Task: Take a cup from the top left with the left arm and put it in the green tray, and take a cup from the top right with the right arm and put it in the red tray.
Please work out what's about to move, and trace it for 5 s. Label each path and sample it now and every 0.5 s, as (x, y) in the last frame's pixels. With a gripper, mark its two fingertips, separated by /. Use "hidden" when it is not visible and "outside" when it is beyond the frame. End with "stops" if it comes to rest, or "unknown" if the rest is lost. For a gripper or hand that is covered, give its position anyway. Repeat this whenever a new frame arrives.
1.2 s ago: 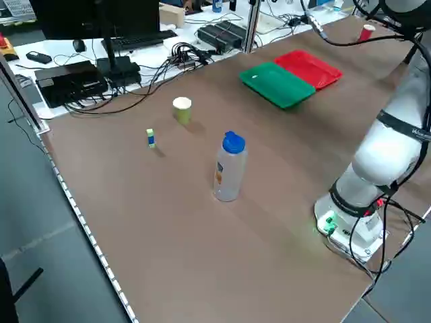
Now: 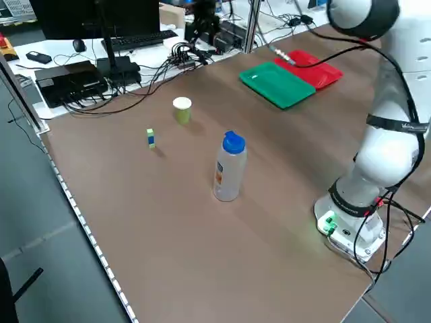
green paper cup: (182, 110) (182, 110) (182, 110) (182, 110) (184, 107) (189, 97) (228, 87) (267, 76) (280, 75) (276, 81) (276, 80)
left gripper: (195, 44)/(212, 41) (188, 73)/(204, 68) (181, 101)/(196, 95) (183, 104)/(194, 100) (187, 102)/(194, 100) (193, 91)/(195, 90) (231, 81)/(233, 80) (269, 71)/(271, 69) (282, 70)/(284, 68) (278, 75)/(280, 73) (272, 60)/(277, 53)

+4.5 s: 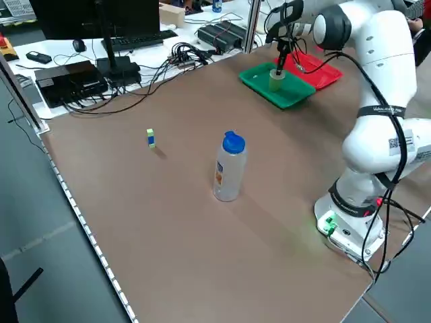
left gripper: (278, 75)/(280, 73) (272, 60)/(277, 53) (259, 51)/(266, 42) (245, 37)/(255, 30) (245, 16)/(261, 11) (247, 12)/(266, 8) (248, 11)/(268, 6) stops

